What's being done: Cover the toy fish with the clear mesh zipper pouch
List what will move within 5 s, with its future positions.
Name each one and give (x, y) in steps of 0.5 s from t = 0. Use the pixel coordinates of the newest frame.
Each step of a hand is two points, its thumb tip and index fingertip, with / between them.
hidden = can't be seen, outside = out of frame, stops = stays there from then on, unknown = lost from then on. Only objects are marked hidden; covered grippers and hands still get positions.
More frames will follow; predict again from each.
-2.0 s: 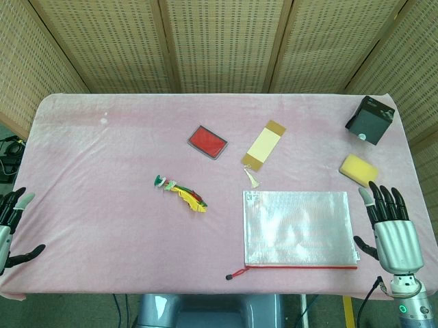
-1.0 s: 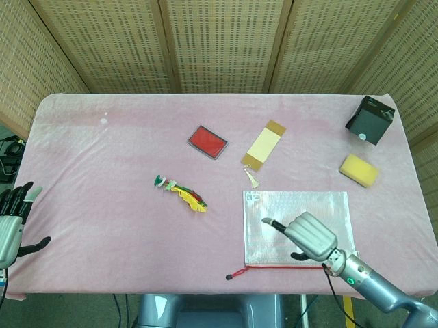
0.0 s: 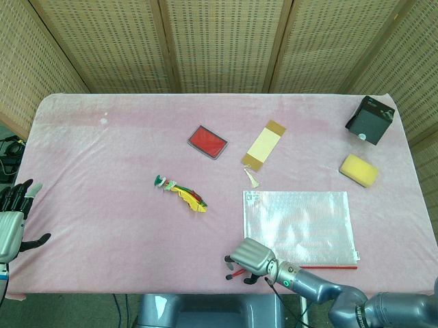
clear mesh zipper pouch: (298, 230) (298, 230) (298, 230) (298, 230) (298, 230) (298, 230) (286, 228) (266, 222) (252, 222) stops
left robot hand: (50, 235)/(41, 184) (49, 234)/(41, 184) (49, 234)/(40, 184) (49, 235)/(41, 184) (50, 235)/(42, 184) (50, 235)/(42, 184) (48, 234)/(39, 183) (48, 234)/(38, 183) (66, 227)/(62, 177) (124, 219)/(129, 178) (180, 223)/(190, 194)
right robot hand: (245, 281)/(232, 269) (236, 280)/(227, 271) (236, 277)/(229, 270) (235, 271)/(232, 269) (236, 274)/(233, 271) (233, 269)/(230, 267) (223, 249)/(221, 247) (212, 226)/(211, 223) (206, 221)/(204, 218) (208, 218)/(207, 215) (210, 214)/(209, 210)

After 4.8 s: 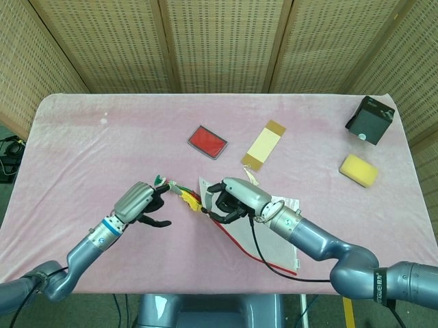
clear mesh zipper pouch: (253, 221) (253, 221) (254, 221) (254, 218) (248, 211) (240, 201) (231, 188) (219, 177) (206, 169) (199, 168) (198, 167)
left robot hand: (170, 223)/(181, 193) (194, 224)/(205, 195) (202, 218)/(206, 202) (207, 211)/(208, 205) (206, 204)/(208, 200) (204, 200)/(206, 196) (202, 194)/(204, 190) (198, 188)/(200, 183) (185, 175)/(187, 169) (171, 163)/(172, 158) (165, 156)/(166, 152)
right robot hand: (210, 214)/(209, 210) (211, 214)/(209, 210) (212, 212)/(211, 208) (216, 211)/(215, 208) (227, 215)/(226, 212) (233, 217)/(231, 213) (235, 218)/(234, 215) (241, 219)/(240, 215) (257, 219)/(255, 216) (268, 222)/(266, 218) (275, 223)/(273, 219)

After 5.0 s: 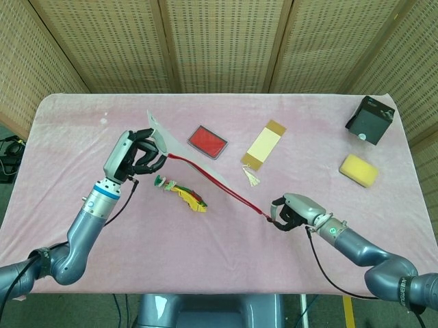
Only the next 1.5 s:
clear mesh zipper pouch: (198, 167) (199, 190) (187, 202) (178, 213)
left robot hand: (165, 156)/(166, 152) (172, 176)/(171, 124) (115, 190)/(105, 137) (68, 202)/(52, 147)
right robot hand: (275, 223)/(273, 219) (280, 230)/(269, 182) (315, 221)/(308, 173) (342, 215)/(339, 166)

